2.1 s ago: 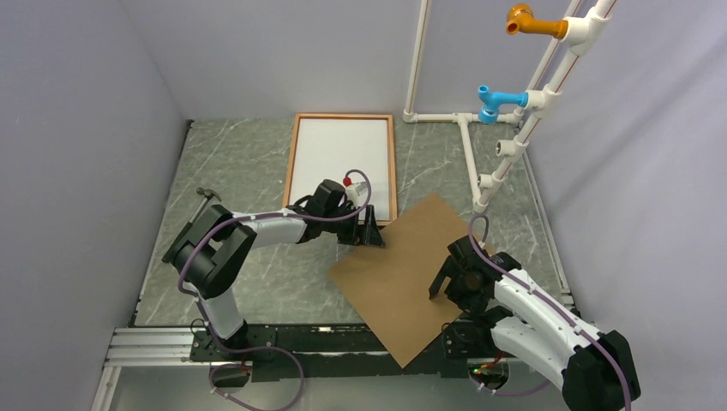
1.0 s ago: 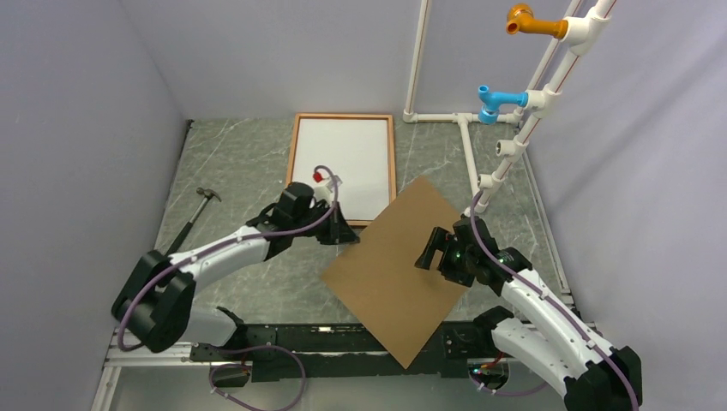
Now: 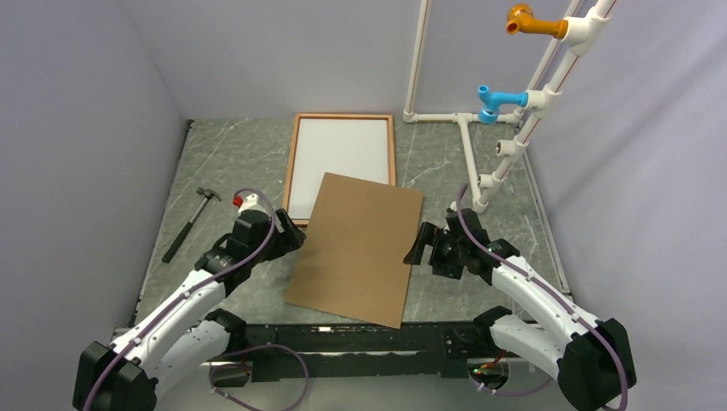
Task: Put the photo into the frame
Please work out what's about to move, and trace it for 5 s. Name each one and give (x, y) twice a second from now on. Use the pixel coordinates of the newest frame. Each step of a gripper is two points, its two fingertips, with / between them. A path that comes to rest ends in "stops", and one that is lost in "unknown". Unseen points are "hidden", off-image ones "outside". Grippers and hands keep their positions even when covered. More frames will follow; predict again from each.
brown backing board: (359, 244) (359, 244) (359, 244) (362, 236) (366, 225) (385, 204) (403, 196) (413, 202) (405, 207) (391, 210) (375, 217)
robot's left gripper: (280, 245)/(303, 235) (287, 254)/(307, 247) (295, 257)/(311, 252) (304, 244)/(317, 239) (310, 248)/(325, 243) (302, 230)/(325, 226) (304, 221)/(327, 220) (326, 216)/(351, 217) (325, 217)/(352, 216) (328, 216)/(352, 213) (337, 209)/(357, 207)
robot's right gripper: (405, 260)/(433, 270) (402, 259)/(424, 271) (391, 249)/(407, 260) (396, 237)/(407, 244) (401, 238)/(402, 238) (419, 201)/(420, 201) (435, 195)/(435, 195) (439, 195)/(439, 195) (397, 204)/(415, 201) (370, 203)/(398, 198) (358, 208)/(383, 204)

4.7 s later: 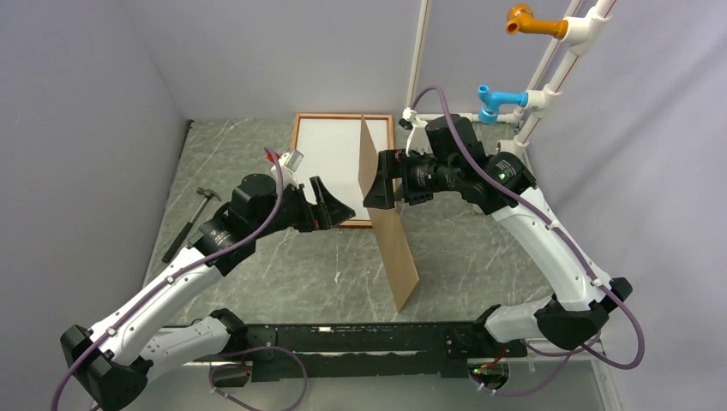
brown backing board: (385, 210) (370, 221) (356, 231) (366, 225) (334, 219) (343, 210) (352, 203) (359, 202) (361, 203) (365, 209) (396, 200)
robot's left gripper: (331, 214)/(353, 211) (339, 210)/(358, 208) (331, 220)/(346, 218) (331, 219)/(331, 219) (298, 219)/(298, 219) (298, 216)/(298, 216) (304, 212)/(304, 212) (305, 203)/(305, 203) (305, 206)/(305, 206) (301, 218)/(313, 213) (283, 227)/(304, 217)
robot's right gripper: (364, 203)/(391, 198) (360, 207)/(387, 202) (378, 199)/(407, 197) (387, 201)/(415, 201) (404, 209)/(430, 213) (403, 213)/(418, 215) (408, 207)/(412, 204) (414, 202)/(414, 200) (413, 205)/(413, 204) (412, 206)/(412, 206) (429, 194)/(429, 194)

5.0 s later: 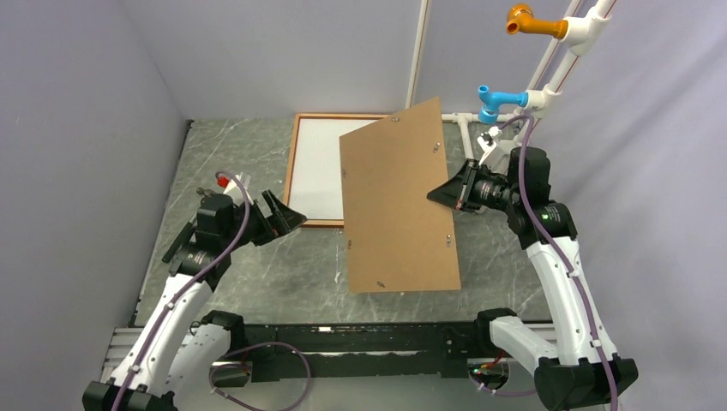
brown backing board: (396, 200) (421, 180) (428, 183) (434, 186) (445, 188) (447, 188) (444, 194) (429, 206) (416, 213) stops
wooden picture frame with white sheet: (342, 167) (342, 167) (341, 169) (341, 170) (348, 185) (359, 215) (359, 219) (359, 219) (359, 219) (363, 219) (374, 225)
robot's left gripper: (283, 227)/(304, 217) (304, 226)/(327, 222) (330, 215)/(349, 214) (349, 223)/(366, 225) (362, 239)/(378, 241) (374, 274)/(388, 278) (364, 241)/(385, 241) (303, 230)/(327, 223) (291, 260)/(306, 257) (305, 259)/(307, 259) (316, 263)/(318, 263)
robot's right gripper: (429, 194)/(429, 194) (453, 183)/(454, 183) (458, 188)/(458, 188) (463, 189)/(463, 189) (472, 189)/(473, 189) (474, 190)/(475, 190) (474, 191)/(474, 191) (456, 197)/(456, 197) (442, 202)/(443, 202) stops

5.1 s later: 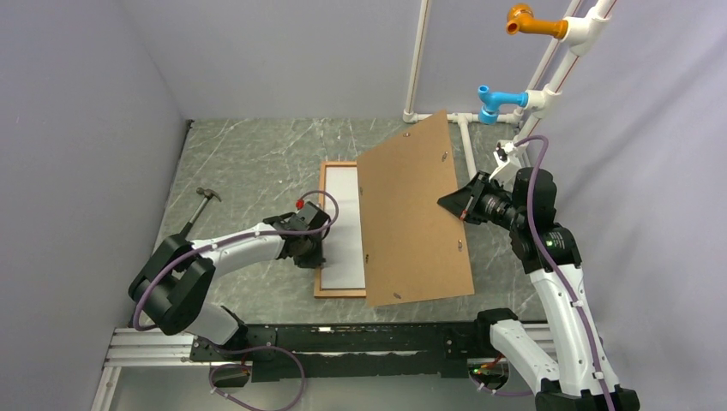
brown backing board: (411, 211) (409, 212) (405, 213) (394, 219) (388, 220) (385, 220) (382, 219) stops
robot's left gripper: (318, 266)/(321, 266) (313, 264)/(341, 261) (308, 246)/(331, 237) (306, 253)/(322, 245) (307, 258)/(320, 252) (309, 261)/(321, 256) stops
robot's right gripper: (440, 199)/(440, 200) (440, 200)/(440, 200) (435, 200)/(435, 200) (425, 199)/(425, 199) (419, 200)/(420, 200) (416, 199)/(416, 199) (411, 199)/(412, 199) (408, 198)/(409, 198) (407, 193)/(407, 193) (408, 194)/(408, 194) (409, 202)/(409, 202)

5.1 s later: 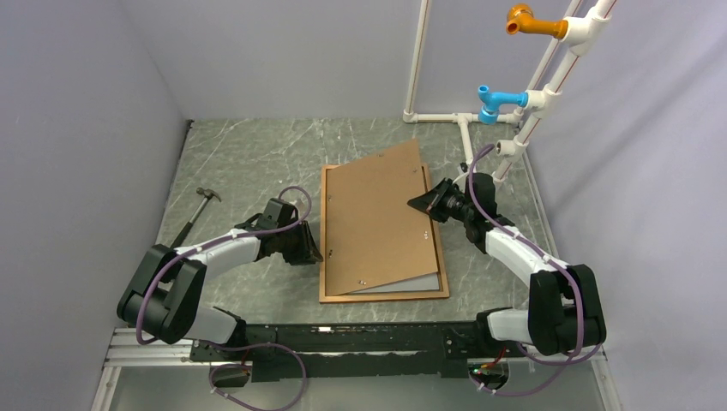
brown backing board: (378, 219) (377, 223) (374, 228) (373, 229) stops
robot's left gripper: (315, 261)/(322, 259) (310, 262)/(321, 258) (302, 262)/(321, 257) (288, 253)/(315, 246) (284, 248)/(312, 241) (284, 248)/(312, 241) (288, 252)/(314, 245) (297, 260)/(321, 254) (305, 257)/(328, 255) (311, 255)/(323, 254) (314, 253)/(315, 253)
robot's right gripper: (409, 203)/(409, 203) (408, 206)/(412, 208) (398, 226)/(414, 230) (390, 231)/(417, 233) (396, 232)/(425, 234) (400, 226)/(430, 227) (414, 235)/(442, 238) (419, 244)/(437, 246) stops

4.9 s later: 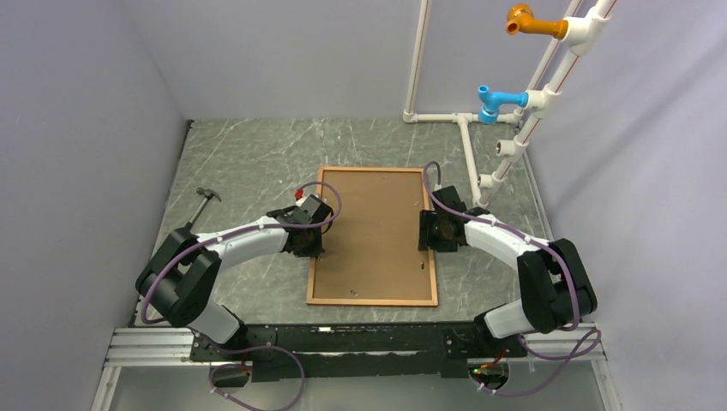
brown backing board: (373, 234) (373, 234) (361, 232) stops
wooden picture frame with white sheet: (373, 234) (373, 234) (361, 232) stops
robot's left gripper: (314, 253)/(315, 253) (293, 248)/(323, 242) (287, 247)/(317, 240) stops
robot's right gripper: (420, 247)/(437, 249) (415, 248)/(432, 249) (398, 251)/(417, 249) (395, 254)/(421, 253) (401, 263)/(421, 262) (400, 265)/(419, 264) (411, 265)/(413, 265) (406, 264)/(421, 263) (406, 269)/(424, 267) (406, 268)/(420, 266) (414, 267)/(415, 267)

